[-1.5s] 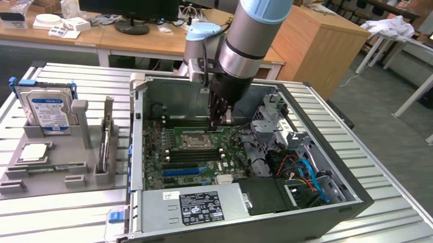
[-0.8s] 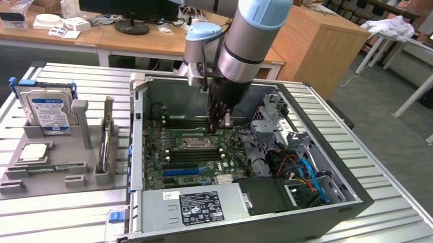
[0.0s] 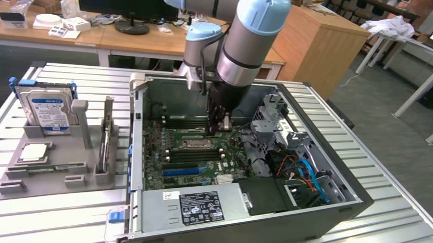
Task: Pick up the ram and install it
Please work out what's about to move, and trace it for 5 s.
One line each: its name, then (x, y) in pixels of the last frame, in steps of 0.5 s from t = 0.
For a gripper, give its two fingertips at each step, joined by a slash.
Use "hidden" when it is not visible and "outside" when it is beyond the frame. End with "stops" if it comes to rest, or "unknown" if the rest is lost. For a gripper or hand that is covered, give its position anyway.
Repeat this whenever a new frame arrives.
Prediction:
green RAM stick: (198, 136) (198, 136) (198, 137) (198, 138) (198, 139) (198, 141) (199, 142) (199, 143) (198, 144) stops
black robot gripper: (209, 136)/(208, 133) (209, 136)/(208, 134) (209, 137)/(208, 135) (209, 138)/(208, 135) (209, 139)/(209, 136) (210, 140)/(209, 137) (210, 142)/(209, 139) (210, 143)/(210, 140) stops

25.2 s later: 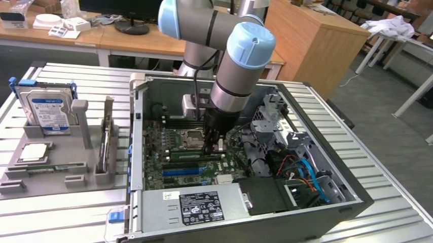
black robot gripper: (206, 155)/(205, 153) (206, 155)/(205, 153) (206, 155)/(205, 152) (207, 156)/(205, 151) (207, 156)/(204, 150) (208, 157)/(204, 149) (209, 156)/(204, 148) (209, 154)/(204, 145) (209, 150)/(205, 141) (211, 146)/(206, 137) (212, 140)/(207, 132)

